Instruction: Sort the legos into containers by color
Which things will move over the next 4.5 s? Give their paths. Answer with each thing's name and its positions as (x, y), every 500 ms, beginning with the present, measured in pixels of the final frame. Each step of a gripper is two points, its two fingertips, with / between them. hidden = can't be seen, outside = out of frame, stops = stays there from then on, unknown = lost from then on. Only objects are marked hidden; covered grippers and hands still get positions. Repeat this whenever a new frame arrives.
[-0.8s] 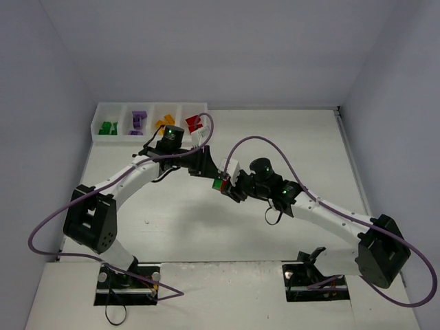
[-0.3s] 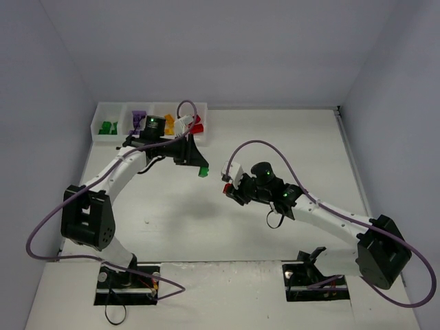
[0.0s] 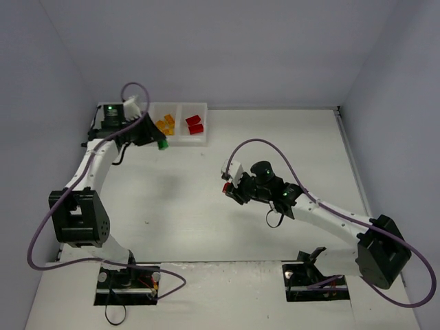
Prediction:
green lego brick: (162, 144) hidden hidden hidden hidden (106, 126) stops
red lego brick: (227, 188) (224, 185) (219, 181) (202, 147) (193, 123) stops
robot's left gripper: (160, 139)/(164, 137) (96, 111)/(101, 108) (98, 117)/(108, 111) (97, 120)/(114, 110) (126, 151)/(146, 144) (135, 186)/(154, 178) (137, 189)/(156, 181) (132, 185)/(152, 178) (120, 181)/(142, 176) (114, 185)/(137, 180)
robot's right gripper: (226, 193)/(229, 188) (224, 191)/(227, 185) (218, 185)/(221, 180) (204, 162)/(207, 157) (197, 136)/(200, 132) (197, 125)/(200, 122) (185, 124)/(198, 113) (200, 111)/(219, 98) (262, 130)/(289, 126) (289, 165)/(316, 167)

